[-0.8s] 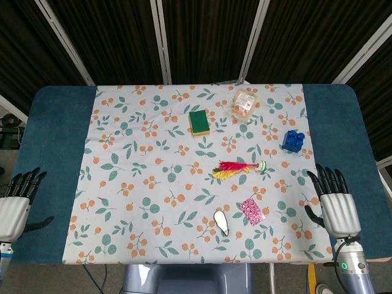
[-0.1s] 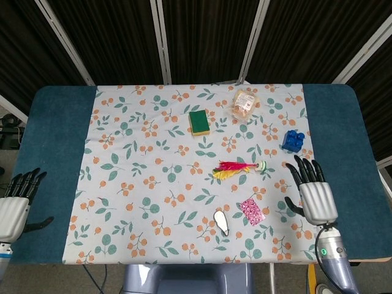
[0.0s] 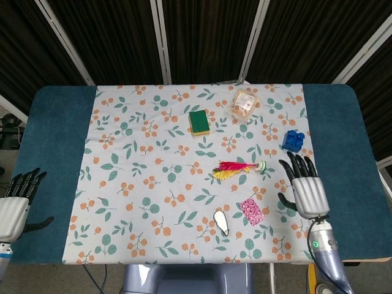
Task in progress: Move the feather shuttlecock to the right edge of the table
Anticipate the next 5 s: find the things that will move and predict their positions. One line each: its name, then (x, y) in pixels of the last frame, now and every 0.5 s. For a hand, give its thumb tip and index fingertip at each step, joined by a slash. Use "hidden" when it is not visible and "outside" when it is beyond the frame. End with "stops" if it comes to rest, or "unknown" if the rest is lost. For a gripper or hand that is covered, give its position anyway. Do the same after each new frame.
feather shuttlecock: (237, 168) (237, 168) (237, 168) (237, 168) (237, 169) (235, 169) (232, 165) (243, 155) (281, 154) (298, 168) (297, 174)
left robot hand: (53, 217)/(47, 172) (54, 217)/(46, 172) (56, 217)/(46, 172) (56, 216)/(47, 171) (56, 217)/(46, 171) (56, 217)/(46, 171) (56, 217)/(46, 171) (56, 218)/(47, 172) (60, 219)/(51, 173) (66, 218)/(59, 173) (67, 217)/(61, 172)
right robot hand: (279, 194)/(279, 160) (248, 181)/(248, 154) (227, 173)/(227, 152) (225, 172)/(226, 158) (224, 171)/(226, 163) (222, 169)/(224, 163) (221, 162)/(222, 157) (241, 154)/(244, 147) (276, 149)/(279, 145) (293, 164)/(297, 159) (299, 174)/(303, 168)

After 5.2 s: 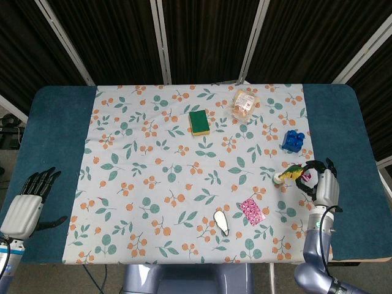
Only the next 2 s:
feather shuttlecock: (293, 175) (298, 183) (296, 181) (298, 184) (305, 194)
right robot hand: (298, 176)/(303, 170) (297, 177)/(301, 173) (298, 177)/(301, 173) (303, 176)/(308, 169) (315, 173)/(328, 153)

